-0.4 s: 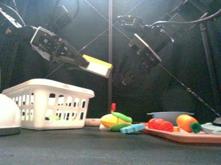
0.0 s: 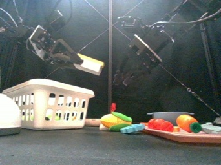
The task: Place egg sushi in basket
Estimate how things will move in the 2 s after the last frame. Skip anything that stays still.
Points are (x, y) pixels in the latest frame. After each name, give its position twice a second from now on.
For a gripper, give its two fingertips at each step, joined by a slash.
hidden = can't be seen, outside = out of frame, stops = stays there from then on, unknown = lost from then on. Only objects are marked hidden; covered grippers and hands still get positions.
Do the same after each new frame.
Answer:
yellow and white egg sushi: (89, 64) (66, 72) (60, 79) hidden hidden
left gripper: (82, 62)/(78, 67) (61, 69)/(57, 73) (55, 77)/(50, 79) stops

